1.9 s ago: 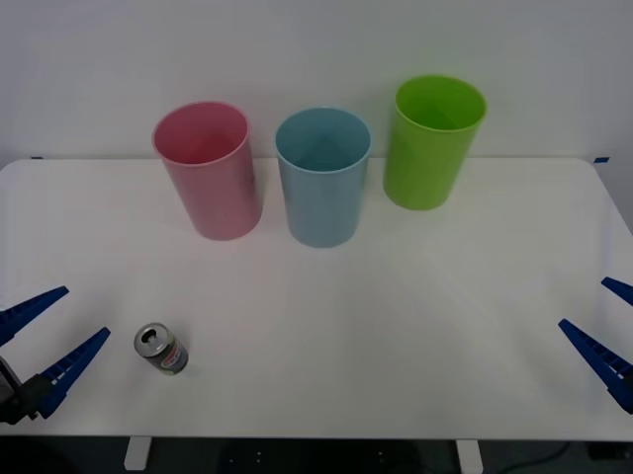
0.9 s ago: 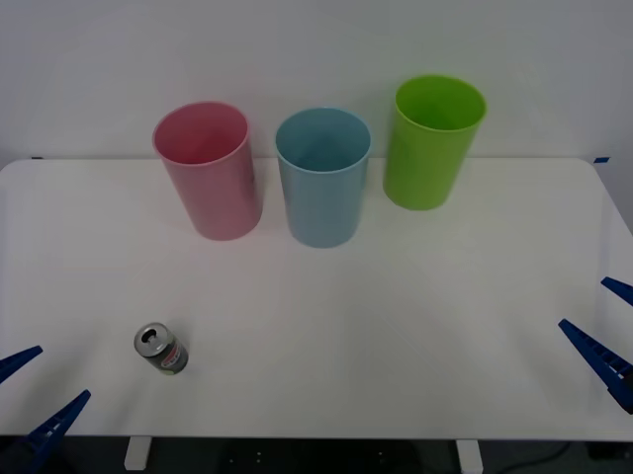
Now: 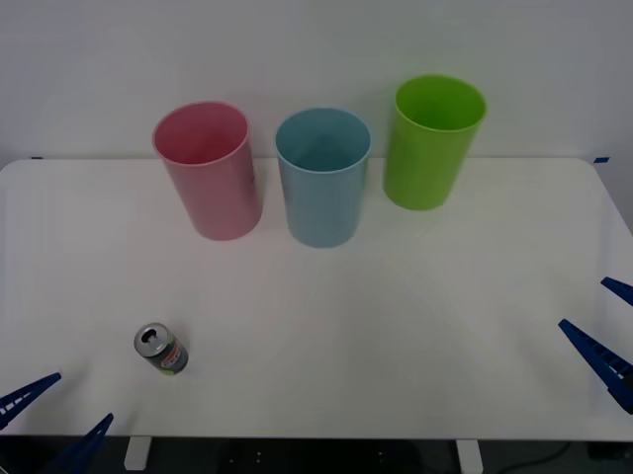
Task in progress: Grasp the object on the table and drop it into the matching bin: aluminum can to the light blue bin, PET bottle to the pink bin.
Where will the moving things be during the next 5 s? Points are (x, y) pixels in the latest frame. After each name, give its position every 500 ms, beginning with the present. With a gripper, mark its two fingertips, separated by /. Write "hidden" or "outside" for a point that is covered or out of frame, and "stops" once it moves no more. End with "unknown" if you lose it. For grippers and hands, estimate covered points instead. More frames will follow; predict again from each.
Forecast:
black Pepsi aluminum can: (161, 349) (161, 349) (161, 349) (161, 349) (161, 349) (161, 349) (163, 351) (160, 352) (153, 336) (148, 319) (152, 277)
robot's left gripper: (107, 417)/(60, 379) (138, 397)/(90, 367) (168, 378)/(123, 348) (185, 366)/(140, 336) (195, 356)/(152, 327) (201, 355)/(158, 325) (185, 346)/(173, 338) (179, 343)/(176, 341) (172, 336)/(169, 334) (167, 310)/(164, 308) (174, 267)/(170, 265)

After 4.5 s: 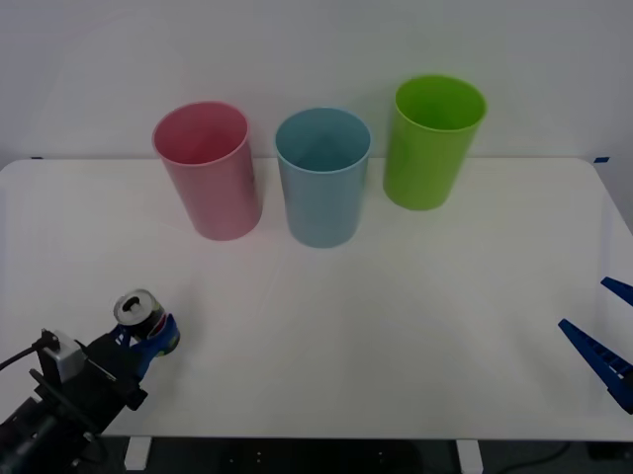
black Pepsi aluminum can: (147, 322) (151, 281) (172, 224) (212, 159) (245, 108) (277, 85) (309, 70) (320, 69) hidden hidden hidden
robot's left gripper: (168, 312)/(164, 309) (173, 270)/(169, 268) (194, 214)/(190, 212) (249, 132)/(245, 131) (262, 95)/(258, 94) (294, 73)/(291, 71) (329, 63)/(325, 61) (338, 64)/(334, 62) (355, 72)/(318, 54) (363, 76)/(312, 53) (356, 83)/(309, 62)

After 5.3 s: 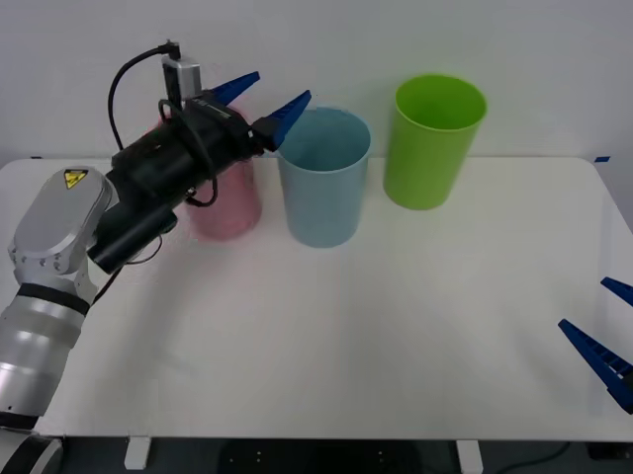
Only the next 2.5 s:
robot's left gripper: (306, 94)/(260, 76) (231, 119)/(187, 100) (176, 165)/(131, 135) (128, 210)/(86, 175) (97, 250)/(55, 211) (84, 284)/(42, 249)

